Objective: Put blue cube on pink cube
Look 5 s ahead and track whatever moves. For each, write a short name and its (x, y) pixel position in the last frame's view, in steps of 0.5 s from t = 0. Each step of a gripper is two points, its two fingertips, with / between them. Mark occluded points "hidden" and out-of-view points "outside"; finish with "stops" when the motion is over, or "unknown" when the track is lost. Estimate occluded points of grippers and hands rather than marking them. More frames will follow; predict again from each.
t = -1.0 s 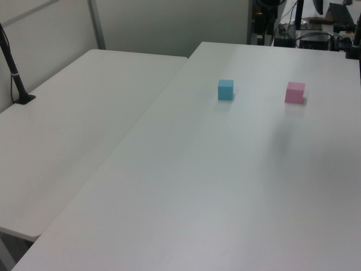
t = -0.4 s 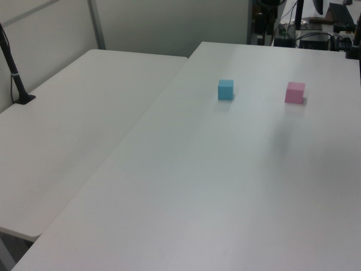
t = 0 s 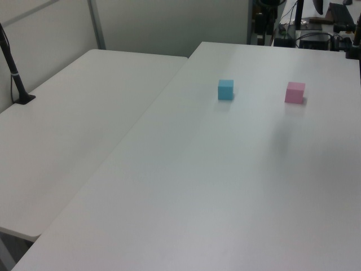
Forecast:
gripper: (270, 35)/(261, 45) (270, 35)/(262, 45) (266, 33)/(258, 43) (250, 44)/(241, 54) (239, 61)/(231, 71) (229, 81)/(223, 93) (229, 82)/(223, 94) (228, 81)/(222, 93) (226, 73)/(220, 85) (228, 76)/(223, 89) (229, 84)/(224, 95)

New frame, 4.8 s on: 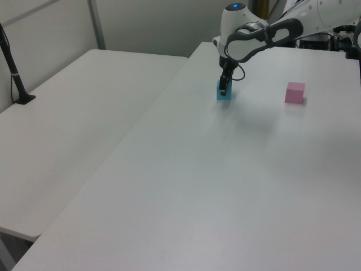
blue cube: (225, 90) (224, 88) (232, 63) (248, 42) (285, 37) (296, 49) (298, 67) (298, 74) (297, 78) stops
gripper: (229, 83)/(224, 95) (227, 85)/(224, 93) (225, 56)/(221, 62) (253, 40)/(249, 45) (293, 34)/(290, 39) (298, 46)/(295, 53) (301, 64)/(299, 72) (299, 73)/(296, 81) (300, 68)/(296, 80) (300, 33)/(294, 44) (281, 25)/(274, 36)

